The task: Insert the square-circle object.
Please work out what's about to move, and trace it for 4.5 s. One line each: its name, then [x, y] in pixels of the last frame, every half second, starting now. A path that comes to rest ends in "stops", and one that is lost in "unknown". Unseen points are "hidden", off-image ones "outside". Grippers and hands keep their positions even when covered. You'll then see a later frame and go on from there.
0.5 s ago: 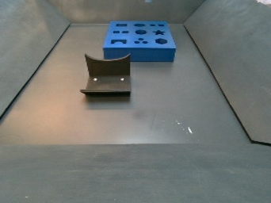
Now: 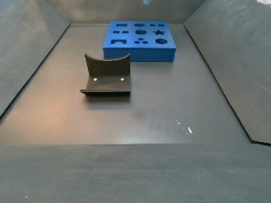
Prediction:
light blue square-circle peg: [147, 2] [147, 2] [147, 1] [149, 2] [153, 3] [156, 5] [158, 8] [159, 10] [161, 11] [163, 12]

